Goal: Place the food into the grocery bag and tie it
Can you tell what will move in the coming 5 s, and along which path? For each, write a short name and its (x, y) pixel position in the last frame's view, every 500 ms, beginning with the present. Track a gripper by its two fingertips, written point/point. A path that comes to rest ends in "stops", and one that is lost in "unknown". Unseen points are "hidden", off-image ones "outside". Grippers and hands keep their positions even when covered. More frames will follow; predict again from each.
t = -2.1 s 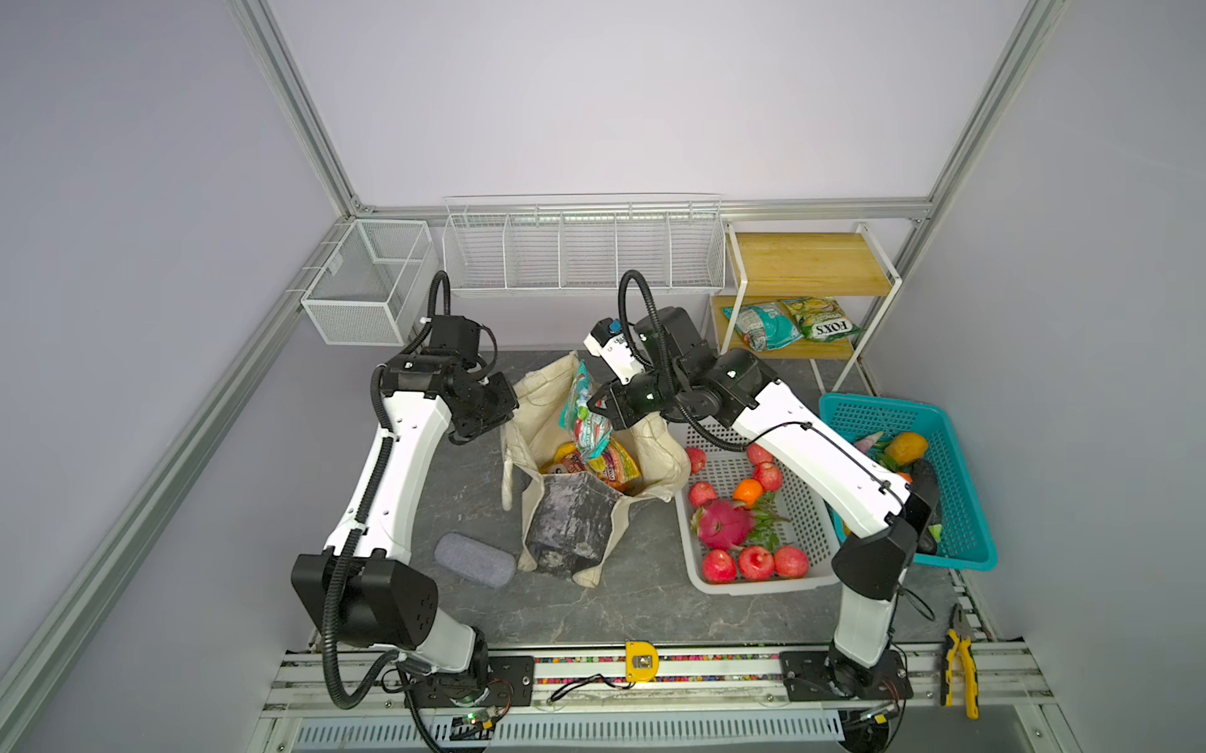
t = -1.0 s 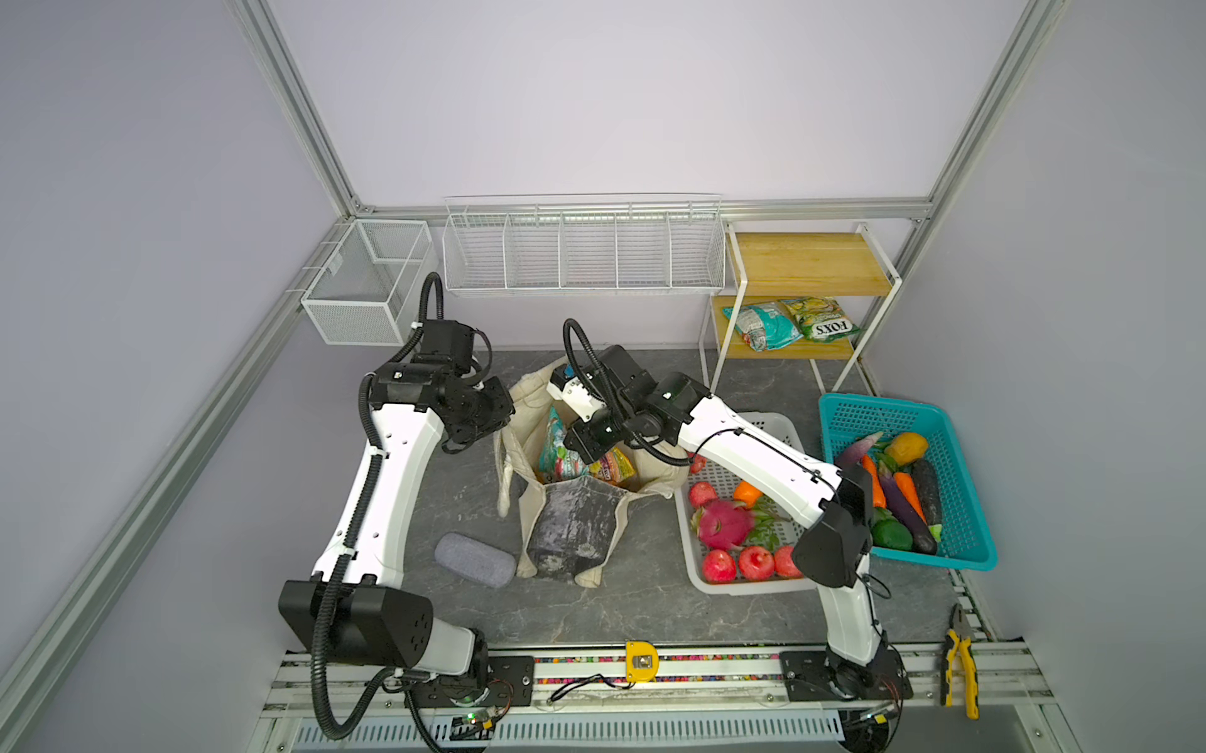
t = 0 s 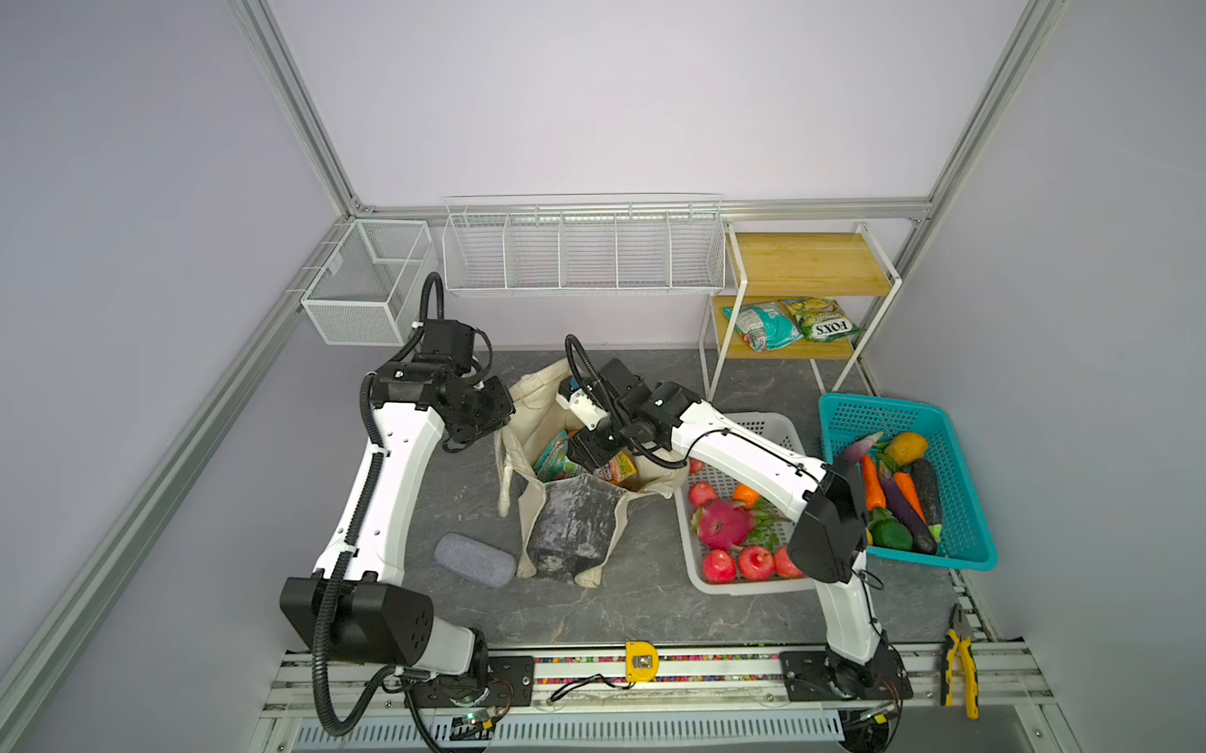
robot's left gripper: (508, 419)/(508, 419) (507, 419)/(507, 419) (506, 422)/(506, 422) (505, 423)/(505, 423) (505, 423)/(505, 423) (508, 424)/(509, 424) (514, 425)/(515, 424) (512, 426)/(512, 426) (496, 429)/(496, 429) stops
robot's right gripper: (569, 457)/(589, 440) (563, 370)/(592, 352) (659, 427)/(693, 422) (657, 457)/(690, 457) (641, 450)/(643, 450) (626, 423)/(628, 422) (633, 438)/(635, 437) (624, 436)/(637, 430) (643, 385)/(674, 379) (690, 418)/(713, 433) (658, 432)/(677, 451)

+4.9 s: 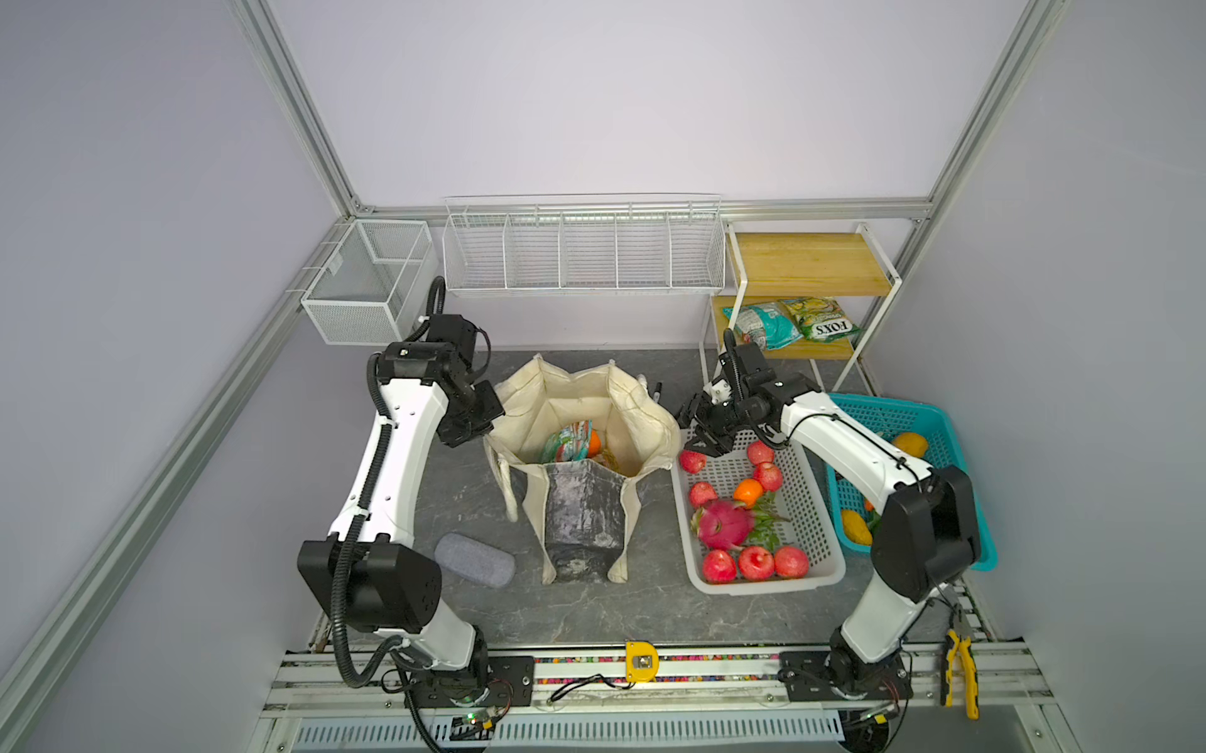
robot's left gripper: (487, 431)/(488, 431) (489, 431)/(490, 431) (489, 431)/(490, 430) (490, 430)/(490, 430) (491, 429)/(491, 429) (492, 428)/(492, 428) (492, 428)/(492, 427) (492, 428)/(492, 427) (494, 426)/(495, 426) (494, 413)/(512, 401) (418, 453)/(439, 428)
robot's right gripper: (665, 427)/(684, 446) (650, 442)/(660, 452) (670, 435)/(673, 437) (681, 397)/(686, 401) (652, 392)/(661, 398) (644, 384)/(655, 392) (646, 394)/(659, 400) (644, 390)/(657, 394) (673, 369)/(676, 370) (684, 365)/(686, 366) (694, 363)/(696, 364)

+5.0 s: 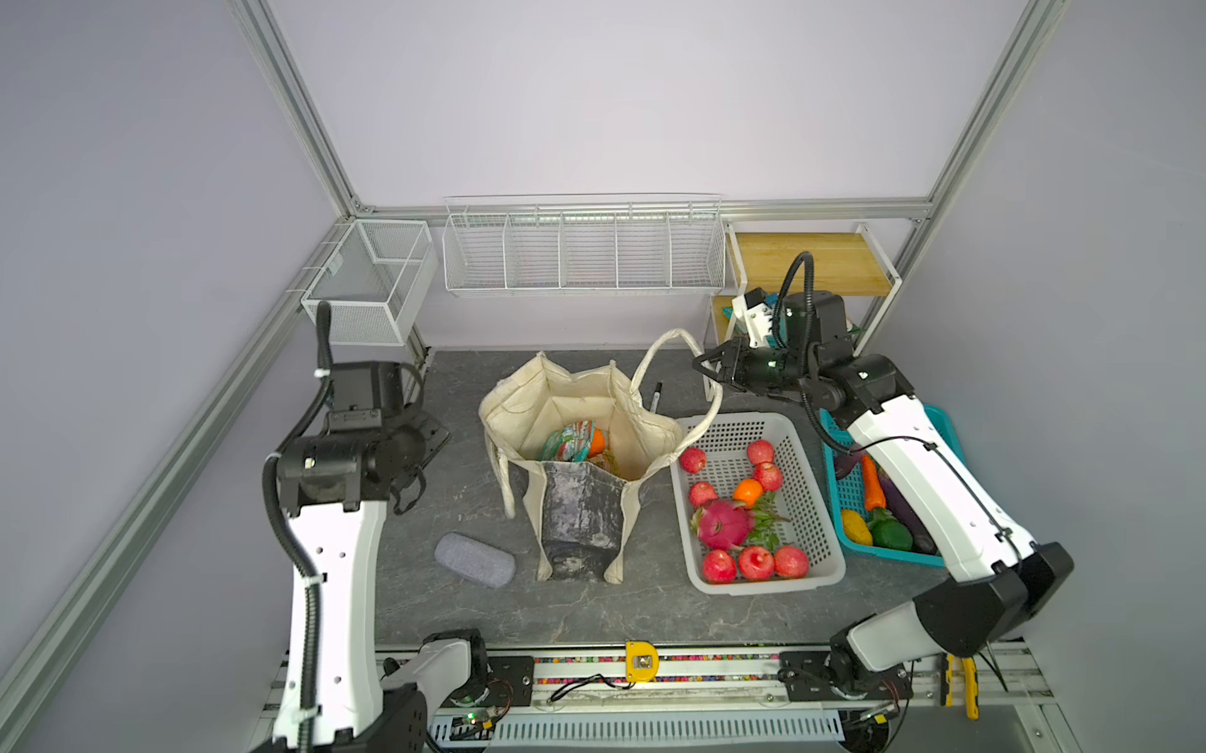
teal snack packet: (569, 444) (571, 444) (571, 444) (571, 444) (571, 444) (577, 442) (579, 442) (584, 446) (601, 442) stops
robot's left gripper: (418, 452)/(439, 428) (467, 513)/(476, 491) (492, 501)/(500, 479) (507, 505)/(516, 486) (513, 494)/(518, 485) (491, 476)/(491, 475) (447, 402)/(447, 402) (485, 334)/(485, 333) (544, 309)/(544, 309) (578, 315)/(578, 315) (591, 314)/(591, 313)
robot's right gripper: (694, 363)/(696, 364) (706, 366)/(708, 367) (712, 368)/(714, 369) (712, 369)/(714, 370) (712, 369)/(714, 370) (712, 363)/(714, 365) (710, 362)/(712, 363) (675, 357)/(677, 357) (643, 359)/(645, 359) (616, 345)/(618, 344) (590, 357)/(591, 356)

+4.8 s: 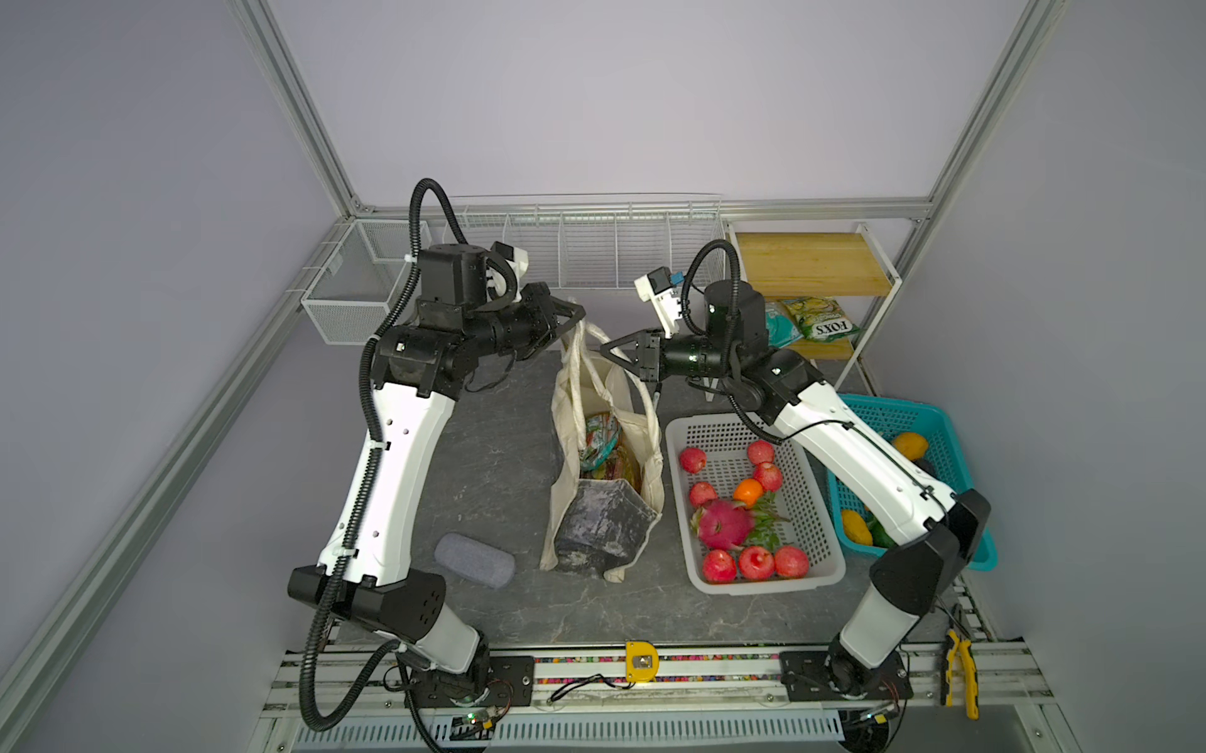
robot's left gripper: (582, 314)/(583, 314) (603, 322)/(604, 322) (589, 339)/(604, 325) (549, 345)/(570, 323) (561, 328)/(571, 304) (564, 337)/(573, 317) (567, 335)/(571, 327) (569, 349)/(570, 348) (575, 362)/(575, 361) (588, 345)/(588, 344) (606, 348)/(606, 347)
robot's right gripper: (601, 350)/(603, 350) (581, 348)/(582, 348) (569, 332)/(570, 332) (568, 329)/(569, 329) (567, 344)/(568, 344) (572, 346)/(573, 345) (572, 355)/(573, 355) (573, 367)/(577, 365) (583, 367)/(593, 358) (632, 363)/(646, 352) (653, 374)/(662, 369)

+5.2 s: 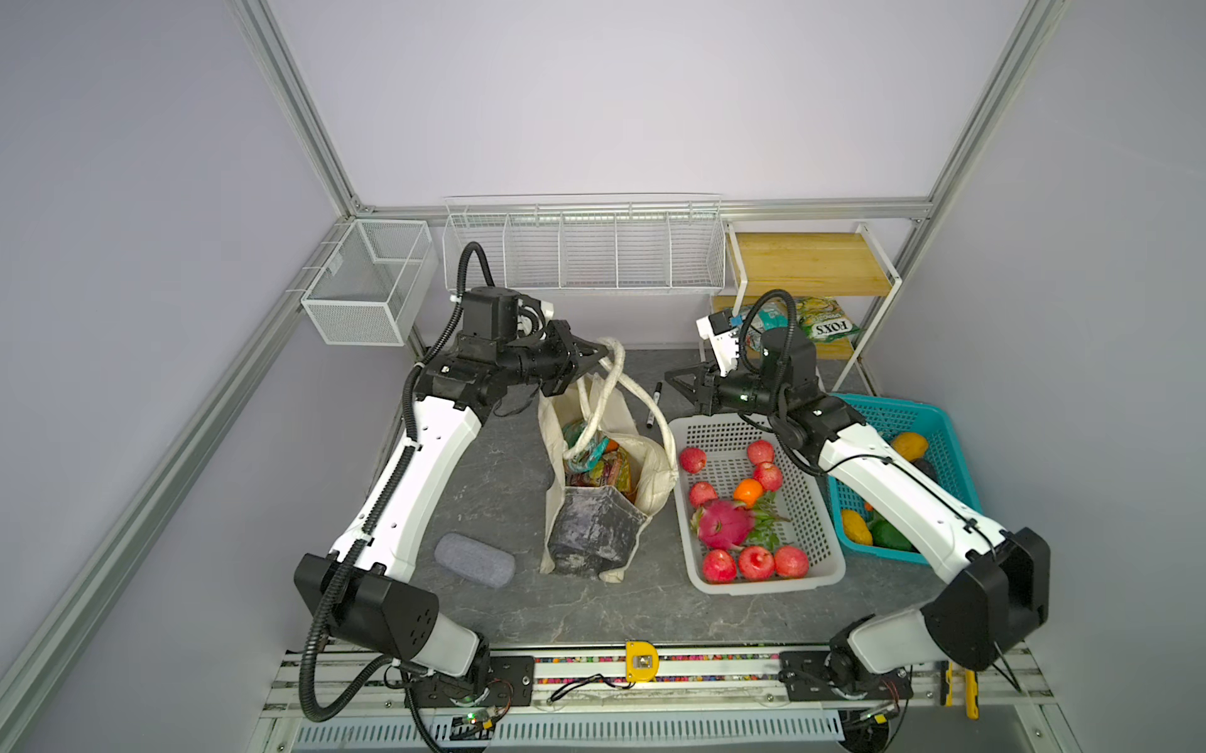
robot's left gripper: (605, 354)/(606, 354) (614, 364)/(614, 364) (616, 363)/(616, 362) (620, 333)/(620, 332) (618, 371)/(619, 370) (623, 372)/(623, 371) (629, 357)/(630, 356) (625, 362)/(626, 361) (619, 364)/(619, 363) stops
robot's right gripper: (664, 377)/(665, 376) (659, 392)/(661, 392) (642, 398)/(643, 397) (625, 412)/(626, 411) (621, 410)/(624, 405) (621, 405)/(623, 399) (614, 396)/(614, 389) (613, 392)/(612, 386) (604, 376)/(603, 377) (597, 375)/(597, 378) (602, 386)/(602, 386)

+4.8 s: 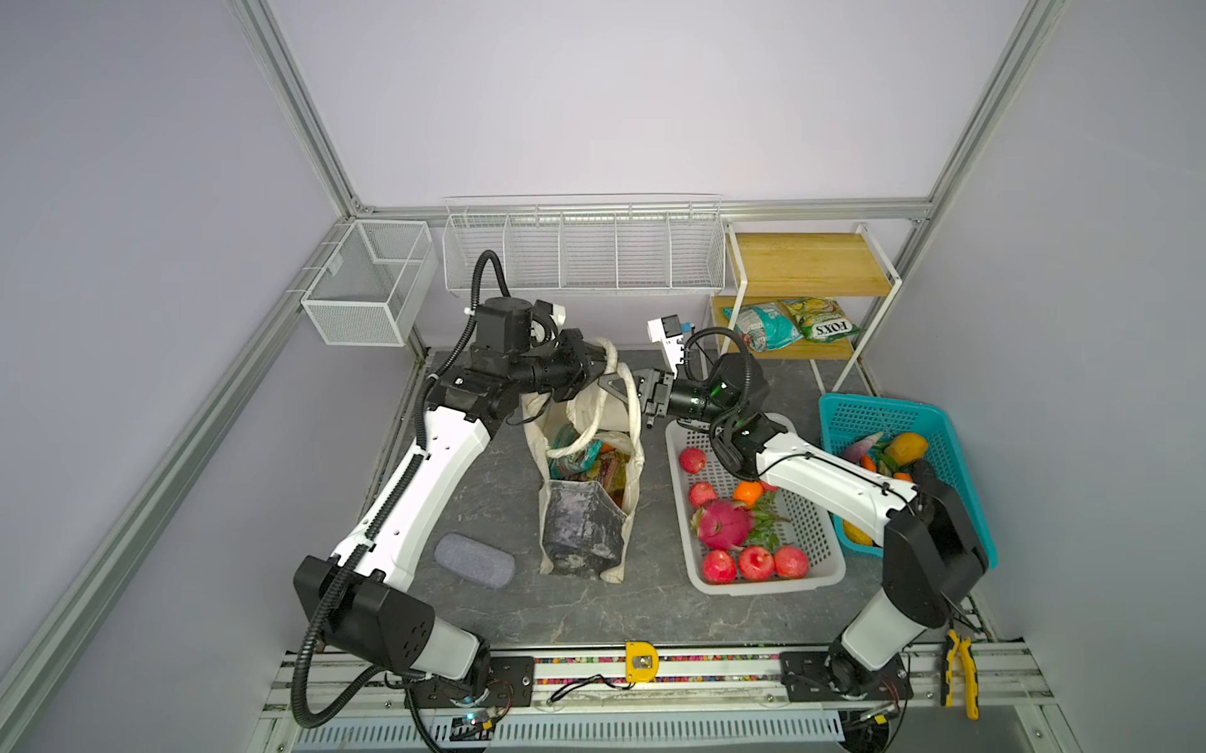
robot's left gripper: (615, 359)/(616, 359) (611, 357)/(612, 357) (611, 362)/(611, 361) (610, 362)/(610, 361) (608, 360)/(608, 359) (608, 362)/(608, 361) (605, 368)/(605, 368) (579, 393)/(580, 393) (560, 392)/(560, 391) (524, 390)/(525, 390) (510, 391)/(510, 391)
robot's right gripper: (598, 380)/(598, 381) (609, 398)/(609, 397) (611, 411)/(613, 408) (598, 387)/(601, 385) (594, 375)/(596, 376) (600, 389)/(601, 389) (607, 403)/(608, 402) (613, 404)/(615, 403) (633, 398)/(635, 397) (649, 398)/(651, 398) (668, 411)/(671, 411)

